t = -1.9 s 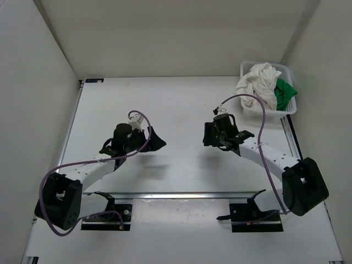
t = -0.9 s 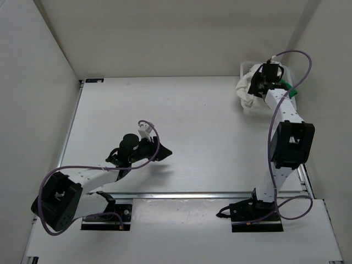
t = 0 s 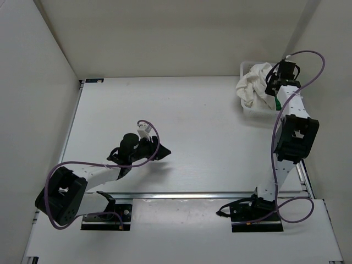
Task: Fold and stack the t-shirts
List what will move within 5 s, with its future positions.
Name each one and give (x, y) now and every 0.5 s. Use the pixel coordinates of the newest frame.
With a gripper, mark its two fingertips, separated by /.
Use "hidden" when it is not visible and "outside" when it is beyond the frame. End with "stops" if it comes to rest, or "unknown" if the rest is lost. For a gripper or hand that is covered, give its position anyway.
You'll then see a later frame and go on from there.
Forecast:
white t-shirt: (259, 86) (246, 78) (201, 130) (208, 145) (211, 150) (211, 150) (211, 150) (211, 149) (220, 144) (211, 131) (190, 113)
robot's left gripper: (166, 151)/(171, 152) (164, 142)/(168, 143) (142, 133)/(147, 132) (151, 145)/(157, 144) (143, 138)/(148, 136) (134, 133)/(138, 130) (136, 133)/(141, 131) (135, 133)/(139, 130) (151, 139)/(156, 137) (172, 148)/(180, 147) (191, 141)/(192, 141)
robot's right gripper: (268, 92)/(270, 92) (238, 38)/(240, 38) (243, 62)/(245, 62) (257, 109)/(261, 110) (191, 129)/(192, 128) (159, 161)/(162, 159) (161, 156)/(166, 152) (162, 153)/(163, 152) (211, 101)/(212, 101) (258, 121)/(260, 121) (260, 125)/(262, 126)

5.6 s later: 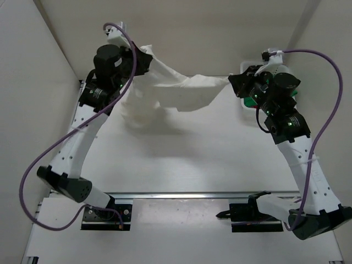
white t-shirt: (165, 91) (172, 122) (174, 137) (174, 134) (176, 127) (177, 123) (177, 123) (177, 123) (176, 115) (176, 113) (177, 126)
robot's left gripper: (151, 57)/(151, 57) (115, 138)/(130, 131) (121, 153)/(125, 151) (141, 146)/(144, 144) (135, 118)/(141, 114) (112, 146)/(117, 141) (114, 136)/(118, 132) (119, 133)/(119, 133) (126, 102)/(126, 102) (80, 50)/(80, 50) (107, 82)/(107, 82)
robot's right gripper: (229, 77)/(230, 76) (233, 142)/(234, 142) (228, 143)/(229, 143) (222, 143)/(223, 144) (221, 142)/(222, 142) (215, 146)/(216, 146) (213, 146)/(214, 146) (213, 146)/(214, 146) (229, 122)/(230, 122) (250, 55)/(252, 54) (237, 58)/(238, 58)

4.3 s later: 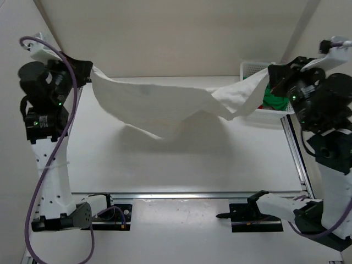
white t-shirt: (175, 103) (179, 129) (174, 121) (172, 84) (172, 92) (172, 123) (170, 126) (167, 122) (167, 120) stops
robot's left gripper: (91, 61)/(91, 61) (90, 61)/(90, 61) (117, 79)/(117, 79) (73, 28)/(73, 28) (98, 93)/(98, 93) (105, 151)/(105, 151) (104, 144)/(104, 144) (102, 142)/(102, 142) (101, 141)/(101, 141) (99, 135)/(102, 129) (144, 146)/(148, 144)
robot's right gripper: (267, 66)/(269, 66) (231, 44)/(233, 44) (223, 58)/(224, 58) outside (234, 112)/(236, 112) (231, 158)/(232, 158) (225, 137)/(226, 138) (219, 114)/(220, 115) (217, 108)/(218, 108) (218, 107)/(223, 108) (232, 132)/(236, 134)

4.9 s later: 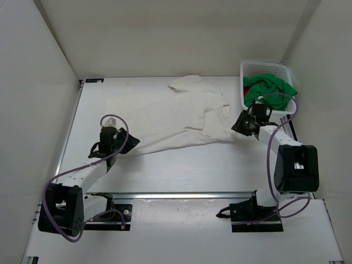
white t-shirt: (168, 117) (168, 117) (168, 117) (168, 117) (168, 117) (168, 117) (168, 117) (168, 128) stops
robot's left gripper: (135, 143)/(138, 140) (146, 146)/(150, 144) (144, 147)/(148, 145) (143, 146)/(146, 144) (143, 146)/(146, 144) (159, 138)/(163, 137) (175, 140)/(179, 139) (168, 155)/(172, 154) (164, 151)/(169, 150) (149, 153)/(154, 151) (151, 153)/(155, 152)
robot's right gripper: (232, 128)/(236, 129) (230, 131)/(233, 133) (230, 133)/(231, 133) (231, 129)/(232, 129) (228, 119)/(229, 120) (229, 120)/(231, 121) (223, 134)/(224, 134) (224, 154)/(225, 154) (201, 143)/(204, 143) (197, 145)/(201, 145) (196, 146)/(198, 147)

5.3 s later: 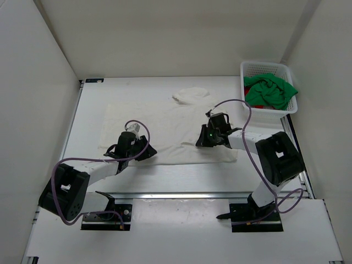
white t-shirt: (168, 131) (168, 131) (168, 131) (171, 135) (173, 137) stops
robot's left gripper: (151, 153)/(156, 152) (153, 153)/(158, 152) (153, 152)/(159, 151) (160, 156)/(165, 155) (159, 166)/(164, 166) (147, 125)/(151, 123) (123, 102)/(127, 99) (119, 103)/(125, 101) (121, 104)/(122, 104) stops
robot's right gripper: (197, 144)/(197, 144) (187, 126)/(188, 126) (178, 128)/(184, 127) (197, 150)/(198, 150) (205, 161)/(206, 161) (201, 129)/(202, 129) (202, 116)/(203, 116) (202, 119)/(203, 119) (203, 118)/(204, 119) (209, 92)/(213, 93) (209, 96)/(213, 96)

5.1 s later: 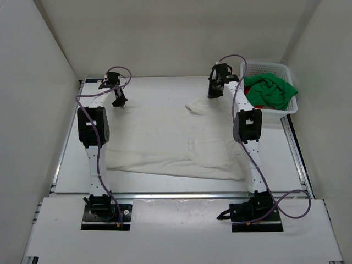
white t-shirt: (175, 139) (175, 139) (175, 139) (175, 139) (175, 139) (175, 139) (175, 139) (175, 141) (173, 147) stops
robot's left gripper: (122, 105)/(122, 105) (123, 106)/(123, 106) (123, 107)/(123, 107) (123, 107)/(123, 107) (124, 107)/(124, 107) (124, 107)/(124, 107) (124, 107)/(124, 107) (125, 109)/(125, 109) (114, 115)/(114, 115) (117, 114)/(117, 114) (118, 114)/(118, 114)
robot's right gripper: (208, 98)/(209, 98) (205, 91)/(208, 91) (210, 100)/(218, 100) (207, 102)/(208, 102) (205, 99)/(215, 99) (206, 102)/(210, 101) (207, 101)/(208, 101) (207, 115)/(208, 114) (214, 149)/(222, 148) (202, 126)/(206, 126) (203, 132)/(210, 131)

